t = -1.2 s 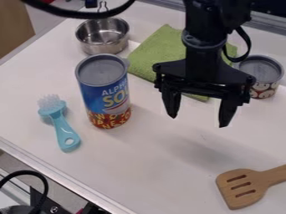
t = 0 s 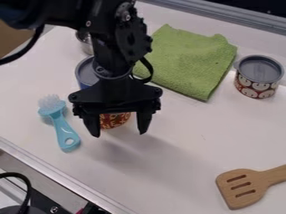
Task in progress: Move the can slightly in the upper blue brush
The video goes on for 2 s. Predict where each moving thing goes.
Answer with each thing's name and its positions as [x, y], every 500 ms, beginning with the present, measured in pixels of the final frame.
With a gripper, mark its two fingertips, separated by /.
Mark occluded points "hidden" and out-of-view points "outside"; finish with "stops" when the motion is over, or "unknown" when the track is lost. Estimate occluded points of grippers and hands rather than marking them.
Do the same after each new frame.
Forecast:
blue alphabet soup can: [104, 91] [104, 85] [102, 77] [93, 67] [81, 63]
black robot gripper: [96, 137]/[143, 134] [91, 122]/[135, 117] [89, 110]/[129, 102] [88, 102]/[124, 90] [79, 97]/[114, 84]

